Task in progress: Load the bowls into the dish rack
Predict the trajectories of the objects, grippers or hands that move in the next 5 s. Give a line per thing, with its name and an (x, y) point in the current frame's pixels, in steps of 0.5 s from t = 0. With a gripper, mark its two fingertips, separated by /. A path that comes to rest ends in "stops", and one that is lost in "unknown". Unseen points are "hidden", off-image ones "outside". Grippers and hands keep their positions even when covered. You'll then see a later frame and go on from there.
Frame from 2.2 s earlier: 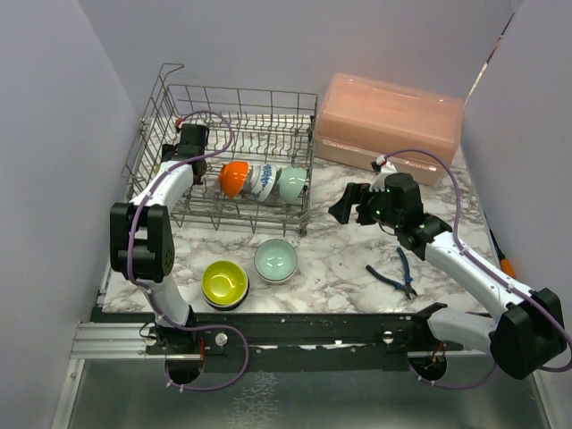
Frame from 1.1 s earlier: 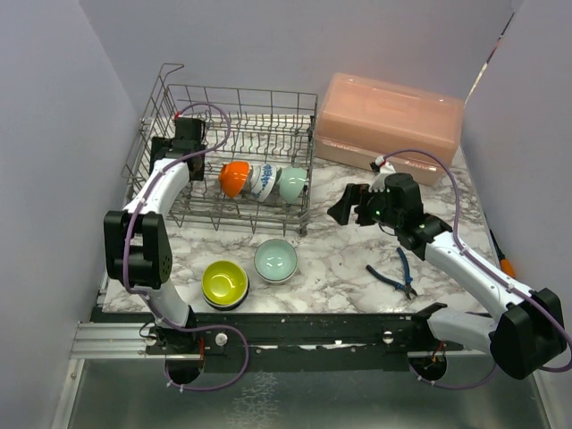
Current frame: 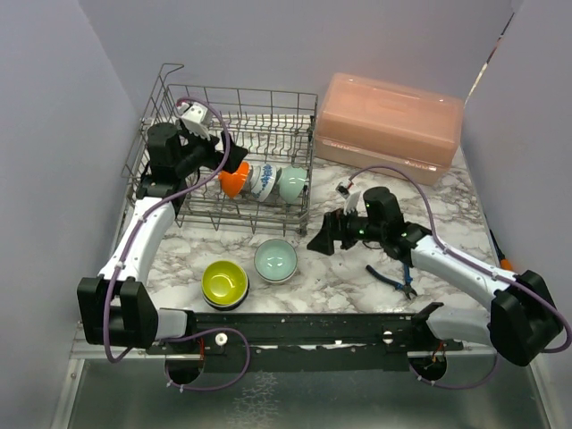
yellow-green bowl: (224, 282) (224, 282) (224, 282) (224, 282) (224, 282) (223, 283) (223, 283) (223, 283) (223, 284) (222, 284) (233, 269)
robot's left gripper: (221, 139)/(247, 149) (214, 133)/(242, 144) (195, 133)/(227, 139) (190, 131)/(223, 136) stops
robot's right gripper: (308, 246)/(325, 236) (293, 252)/(307, 242) (267, 265)/(277, 251) (230, 268)/(237, 255) (212, 276)/(217, 264) (214, 280)/(222, 264) (221, 288)/(227, 269) (211, 307)/(216, 289) (209, 309)/(214, 292) (211, 302)/(212, 301) (214, 293)/(214, 293)

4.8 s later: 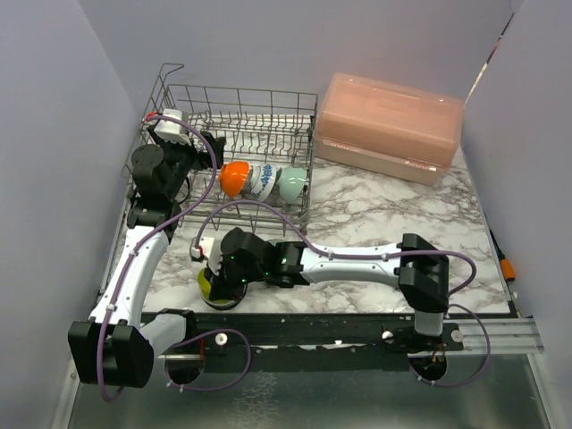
yellow-green bowl: (220, 283) (252, 248) (284, 213) (312, 183) (321, 177) (323, 177) (322, 182) (321, 184) (313, 179) (300, 171) (294, 164)
robot's left gripper: (189, 131)/(223, 136) (191, 131)/(224, 136) (202, 135)/(232, 138) (234, 140)/(255, 139) (284, 158)/(296, 158) (308, 181)/(317, 180) (305, 191)/(318, 187) (309, 197)/(319, 195) (312, 195)/(316, 194) (297, 181)/(301, 180) (289, 169)/(293, 169)
robot's right gripper: (210, 297)/(210, 296) (224, 277)/(224, 276) (270, 231)/(271, 231) (303, 192)/(303, 192) (308, 185)/(309, 185) (305, 191)/(305, 191) (307, 199)/(307, 199) (304, 198)/(305, 198) (303, 200)/(306, 196) (293, 195)/(317, 173) (306, 172)/(328, 163)

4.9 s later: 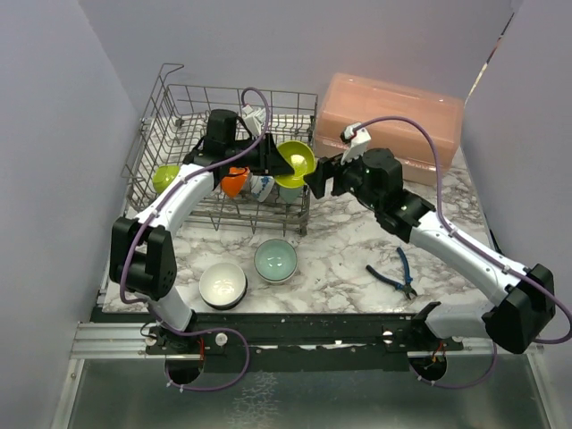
yellow-green bowl: (294, 164) (294, 165) (306, 173) (309, 173) (309, 173) (298, 167) (261, 145) (229, 131) (217, 134) (206, 141) hidden
robot's left gripper: (290, 170)/(294, 170) (288, 170)/(294, 170) (289, 169)/(302, 170) (294, 172)/(306, 173) (301, 176)/(308, 176) (293, 171)/(299, 170) (253, 151)/(263, 149) (218, 134)/(234, 135) (204, 138)/(222, 137) (196, 146)/(214, 144) (181, 152)/(200, 150)
robot's right gripper: (305, 176)/(330, 165) (306, 169)/(313, 167) (321, 168)/(321, 168) (324, 167)/(324, 167) (322, 170)/(322, 169) (313, 172)/(328, 168) (305, 183)/(325, 179) (306, 193)/(311, 192) (316, 189)/(317, 189) (317, 190)/(333, 185) (310, 198)/(331, 190)

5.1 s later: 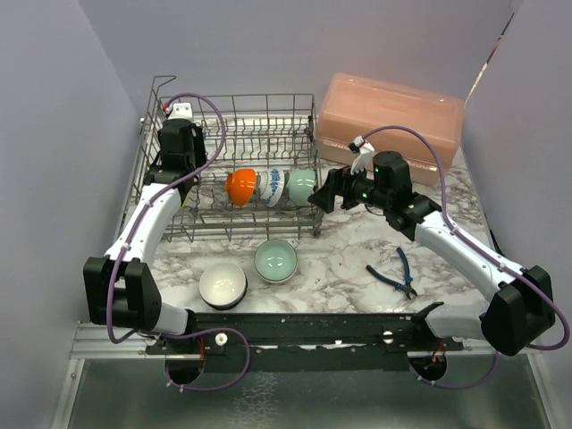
robot's left gripper: (177, 153)/(195, 152) (167, 161)/(184, 161) (164, 155)/(181, 155) (163, 159)/(179, 159) (162, 164)/(178, 164) (161, 164)/(181, 164) (163, 164)/(187, 163) (169, 156)/(195, 153) (184, 140)/(212, 137) (205, 133)/(230, 133) (200, 124)/(222, 125)
robot's right gripper: (310, 198)/(331, 190) (310, 200)/(331, 191) (312, 200)/(333, 191) (312, 204)/(333, 194) (312, 204)/(333, 194) (313, 205)/(334, 194) (314, 205)/(335, 194) (315, 205)/(337, 195) (317, 212)/(337, 201) (318, 234)/(336, 222) (303, 256)/(319, 243)

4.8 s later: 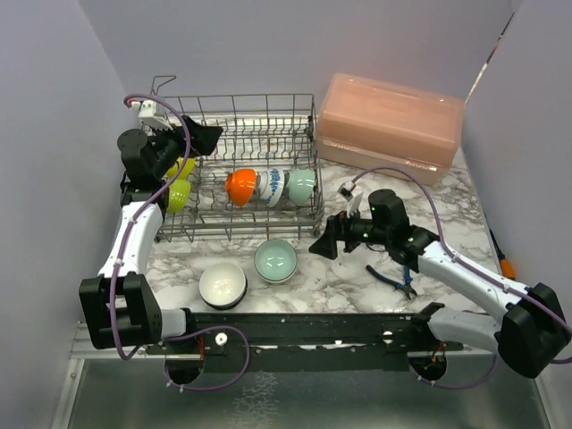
white bowl: (223, 284) (223, 284) (223, 284) (223, 284) (225, 288) (230, 289) (230, 284) (240, 270) (267, 235) (303, 201) (327, 185)
brown bowl with dark rim: (225, 289) (225, 289) (225, 289) (225, 289) (225, 291) (232, 291) hidden (236, 284) stops
robot's left gripper: (197, 126)/(221, 127) (203, 125)/(223, 125) (203, 127)/(224, 127) (203, 126)/(223, 126) (203, 126)/(223, 126) (204, 127)/(224, 126) (204, 127)/(224, 127) (205, 128)/(224, 127) (209, 132)/(227, 130) (242, 141)/(256, 139) (273, 155)/(284, 153)
robot's right gripper: (310, 248)/(326, 237) (286, 263)/(303, 248) (244, 276)/(257, 261) (234, 280)/(243, 270) (239, 273)/(240, 272) (242, 271)/(242, 270) (241, 264)/(241, 263) (250, 256)/(250, 255) (278, 222)/(279, 222) (316, 189)/(316, 189) (342, 181)/(342, 181)

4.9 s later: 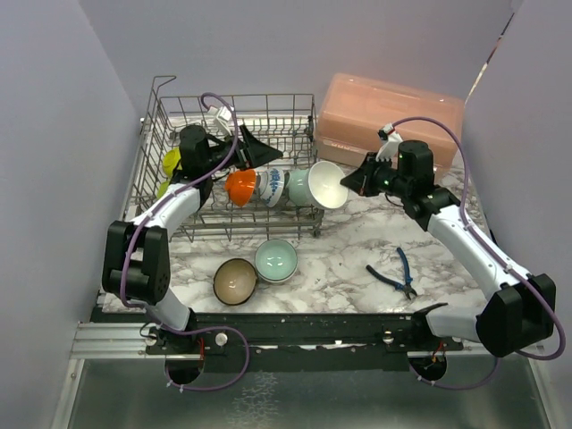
white bowl: (327, 185) (329, 182) (335, 177) (338, 175) (337, 175) (335, 176) (332, 175) stops
robot's left gripper: (272, 155)/(282, 153) (292, 165)/(302, 165) (303, 169)/(313, 171) (314, 180)/(326, 183) (323, 190)/(334, 192) (324, 190)/(333, 192) (324, 189)/(335, 193) (323, 188)/(332, 192) (320, 190)/(330, 194) (308, 176)/(325, 183) (313, 184)/(325, 187)
robot's right gripper: (342, 181)/(342, 181) (346, 176)/(346, 176) (356, 171)/(356, 171) (356, 167)/(356, 167) (353, 168)/(353, 168) (352, 168)/(352, 168) (348, 168)/(348, 168) (346, 167)/(348, 167) (335, 170)/(341, 169) (338, 172)/(338, 172) (339, 175)/(340, 174)

